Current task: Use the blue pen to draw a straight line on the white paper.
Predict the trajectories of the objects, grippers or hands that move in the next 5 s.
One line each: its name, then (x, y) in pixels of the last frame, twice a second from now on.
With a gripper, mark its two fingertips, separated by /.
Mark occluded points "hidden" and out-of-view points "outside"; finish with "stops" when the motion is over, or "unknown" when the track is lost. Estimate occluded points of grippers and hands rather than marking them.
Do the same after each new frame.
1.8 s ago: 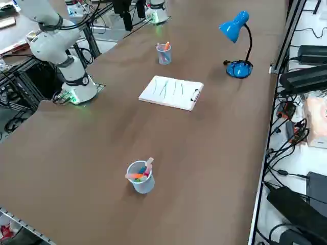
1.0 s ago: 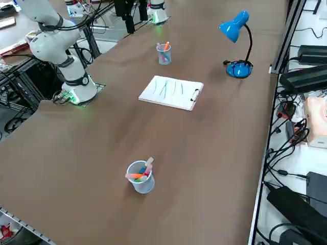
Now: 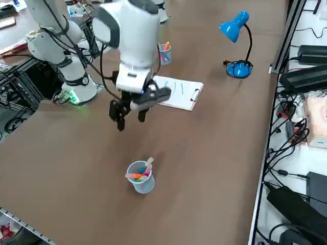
gripper: (120, 129)/(141, 121) (124, 149)/(145, 141) (138, 156)/(157, 149) (141, 161)/(160, 155) (141, 163)/(159, 158) (138, 166)/(155, 161) (137, 169)/(152, 165) (138, 169)/(151, 166) (138, 169)/(150, 165) (141, 167)/(149, 165) (140, 168)/(146, 167)

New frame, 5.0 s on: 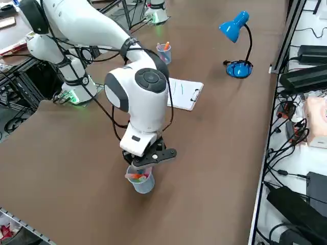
blue pen: (139, 169) (140, 158) (145, 139) (154, 111) (162, 83) (168, 72) (172, 79) (176, 85) (173, 87) (172, 87) (171, 85)
gripper: (140, 168)/(146, 167) (140, 163)/(146, 162) (139, 135)/(146, 132) (155, 74)/(159, 71) (166, 64)/(169, 61) (173, 65)/(174, 62) (176, 73)/(178, 71) (176, 81)/(178, 78) (174, 84)/(175, 81) (172, 83)/(174, 81) (171, 83)/(172, 81)

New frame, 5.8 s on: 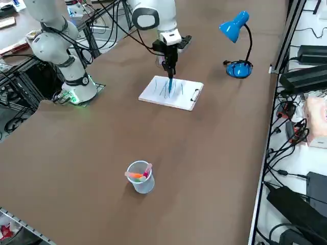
blue pen: (171, 82) (171, 77) (171, 73) (168, 69) (166, 65) (157, 84) (148, 103) (139, 122) (138, 138) (136, 154) (135, 162)
gripper: (172, 78)/(173, 76) (172, 73)/(174, 71) (172, 69)/(173, 67) (172, 67)/(173, 65) (166, 59)/(168, 57) (160, 68)/(162, 66) (149, 85)/(151, 82) (140, 116)/(142, 112) (137, 146)/(139, 141) (137, 151)/(139, 146) (134, 159)/(135, 155)

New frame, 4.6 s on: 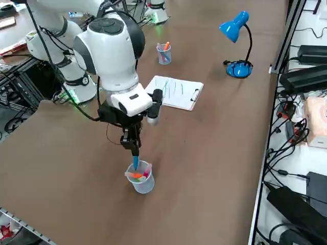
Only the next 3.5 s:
blue pen: (135, 158) (135, 163) (137, 165) (139, 167) (142, 169) stops
gripper: (136, 153)/(137, 149) (135, 160)/(136, 155) (136, 161)/(138, 152) (144, 156)/(148, 136) (157, 106)/(161, 86) (165, 49)/(172, 34) (151, 32)/(160, 18) (136, 31)/(146, 19)

